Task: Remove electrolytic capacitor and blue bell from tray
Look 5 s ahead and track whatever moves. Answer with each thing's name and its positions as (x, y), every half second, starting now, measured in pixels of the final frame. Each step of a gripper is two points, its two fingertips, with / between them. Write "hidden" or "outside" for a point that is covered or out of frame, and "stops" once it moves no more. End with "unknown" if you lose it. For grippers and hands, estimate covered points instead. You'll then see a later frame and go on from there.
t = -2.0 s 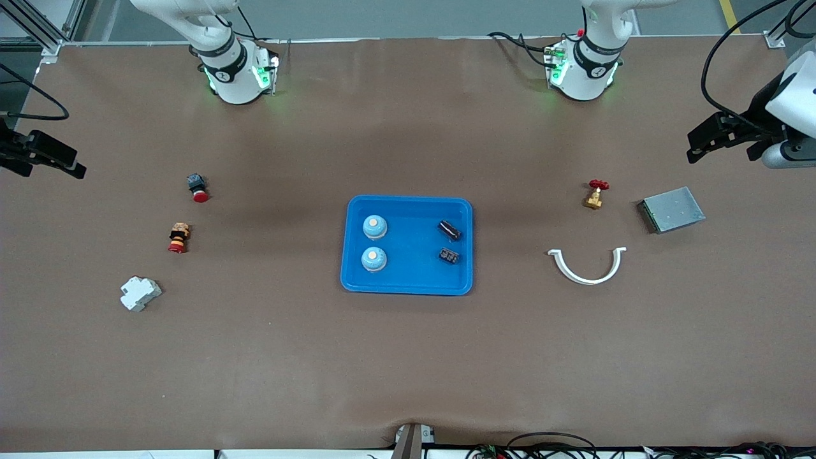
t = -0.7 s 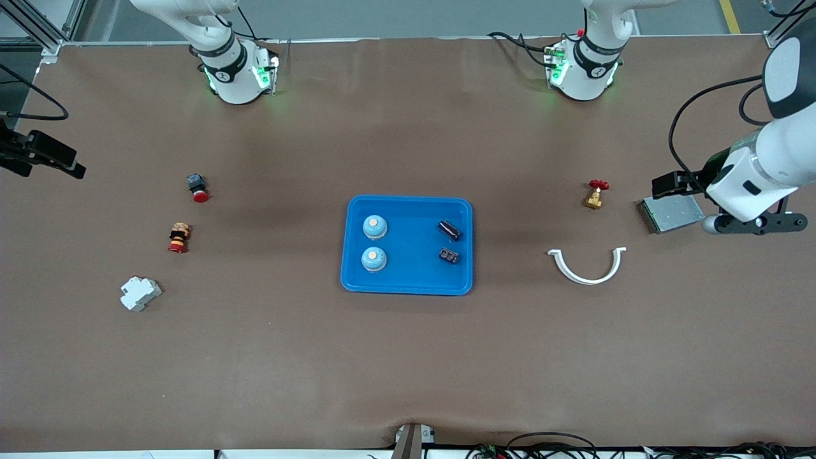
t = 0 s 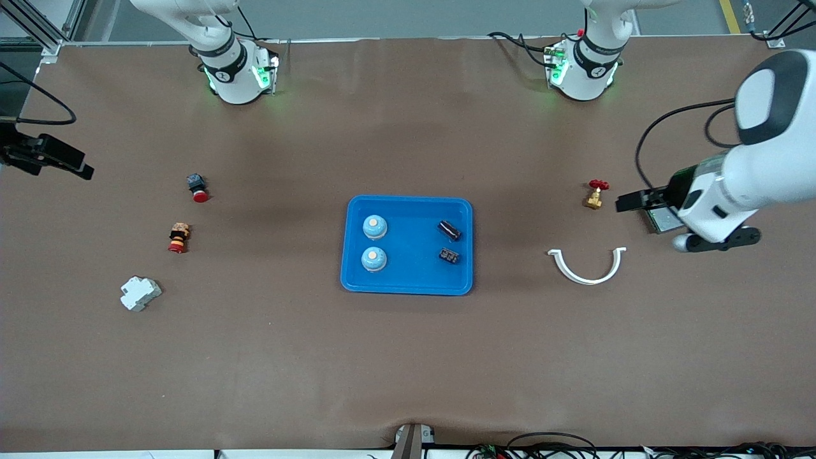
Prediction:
dark brown cylindrical capacitor: (450, 229) (450, 229) hidden hidden hidden hidden hidden hidden hidden hidden (584, 252)
robot's left gripper: (620, 207)/(661, 202) (527, 234)/(564, 224) (455, 246)/(486, 229) (442, 239)/(464, 220) (444, 239)/(461, 221) (444, 240)/(457, 225) (445, 237)/(452, 229) (459, 243)/(466, 234) (533, 255)/(541, 246) (591, 259)/(599, 251) (586, 260)/(594, 252)
robot's right gripper: (44, 172)/(92, 175) (132, 153)/(179, 162) (220, 142)/(266, 153) (295, 175)/(337, 186) (322, 212)/(359, 221) (333, 216)/(369, 221) (340, 223)/(375, 226) (351, 231)/(385, 234) (354, 232)/(387, 234) stops

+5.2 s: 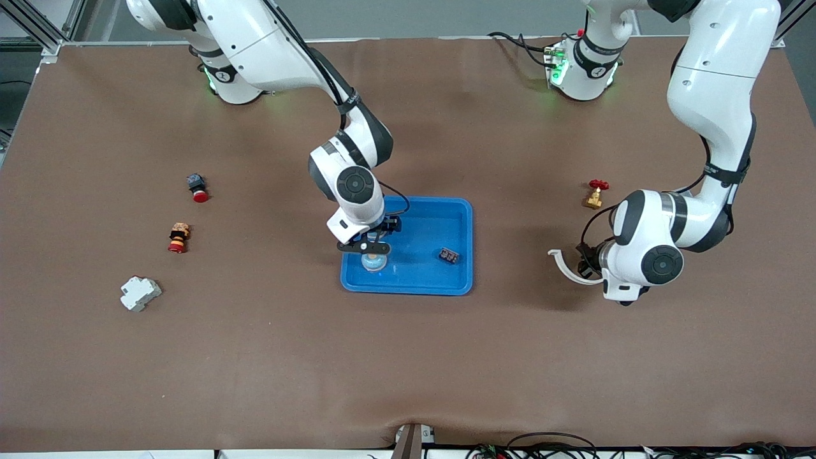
light blue bell: hidden hidden hidden hidden hidden hidden (195, 257) (191, 267) (198, 270) (204, 270) (206, 271)
short black capacitor: (449, 255) (449, 255) (449, 255) (449, 255) hidden hidden hidden (447, 274) (480, 286) (534, 302) (571, 309)
robot's left gripper: (585, 258)/(593, 251) (580, 264)/(598, 247) (576, 277)/(603, 253) (512, 278)/(536, 251) (460, 279)/(480, 251) (439, 268)/(455, 245) (443, 263)/(453, 247) (444, 268)/(451, 258) (477, 285)/(485, 275) (536, 304)/(546, 295) (570, 311)/(581, 303)
robot's right gripper: (357, 228)/(389, 230) (364, 229)/(385, 231) (365, 230)/(386, 231) (351, 222)/(375, 223) (281, 233)/(307, 229) (225, 247)/(251, 238) (177, 270)/(201, 257) (170, 283)/(192, 270) (188, 282)/(208, 269) (194, 280)/(214, 267) (196, 280)/(216, 267)

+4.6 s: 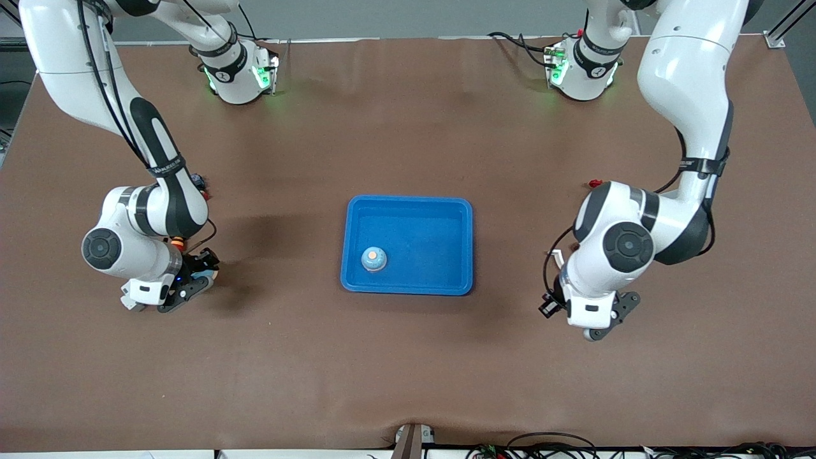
short black capacitor: (551, 306) (578, 310) (598, 312) (604, 312) (599, 308) stops
robot's left gripper: (548, 307)/(558, 298) (576, 312)/(586, 304) (599, 313)/(609, 306) (600, 312)/(610, 304) (596, 309)/(605, 301) (600, 320)/(625, 301) (648, 293)/(684, 271) (685, 239)/(731, 220) (695, 226)/(742, 211) (701, 209)/(750, 198) (707, 201)/(759, 196)
robot's right gripper: (195, 281)/(215, 268) (196, 280)/(216, 268) (198, 281)/(217, 269) (191, 285)/(219, 266) (191, 276)/(223, 261) (214, 264)/(247, 258) (257, 249)/(291, 254) (299, 243)/(331, 255) (333, 246)/(365, 260) (346, 251)/(376, 264) (355, 253)/(385, 265)

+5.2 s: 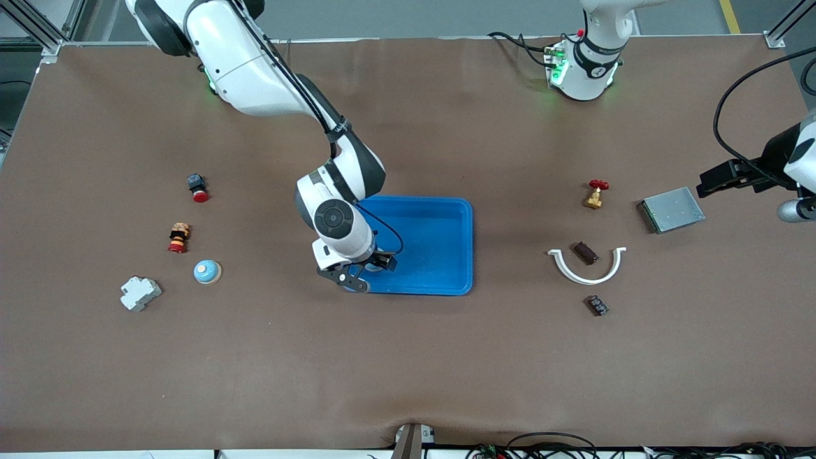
light blue bell: (374, 259) (374, 259) (374, 259) (371, 256) (338, 249) (272, 245) (246, 256) (246, 265) (252, 271) stops
robot's left gripper: (701, 193)/(752, 188) (696, 189)/(748, 185) (706, 188)/(759, 183) (706, 175)/(760, 170) stops
robot's right gripper: (356, 253)/(387, 265) (359, 252)/(389, 263) (364, 255)/(385, 263) (364, 254)/(386, 262) (332, 236)/(356, 242) (257, 242)/(284, 242) (228, 260)/(253, 257) (233, 267)/(257, 264) (239, 272)/(262, 269) (243, 273)/(265, 271) (245, 275)/(267, 273)

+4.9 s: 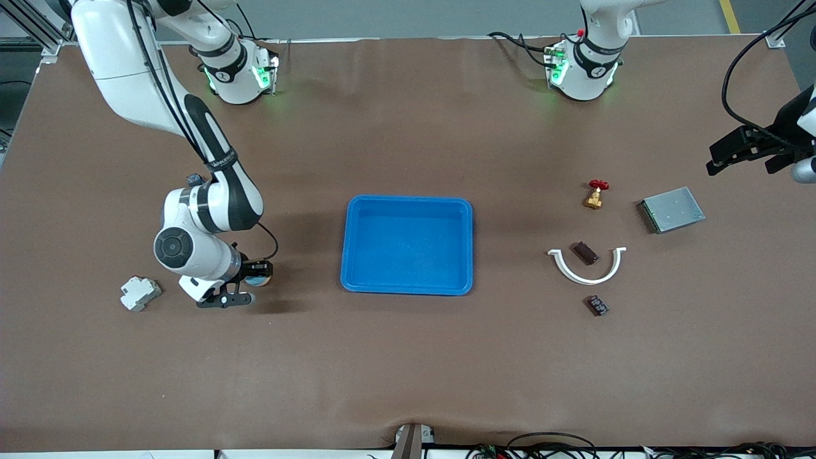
robot's left gripper: (711, 171)/(765, 169) (711, 171)/(765, 169) (711, 171)/(765, 169) (711, 171)/(765, 169) (711, 171)/(765, 169) (713, 171)/(767, 169) (713, 171)/(767, 169) (712, 172)/(765, 168) (711, 173)/(765, 168) (720, 172)/(774, 168) (727, 172)/(782, 167)
robot's right gripper: (245, 275)/(267, 273) (239, 276)/(270, 273) (238, 268)/(272, 265) (220, 238)/(258, 235) (164, 192)/(208, 190) (92, 179)/(138, 179) (31, 180)/(84, 182) (41, 177)/(92, 179) (44, 168)/(95, 171) stops

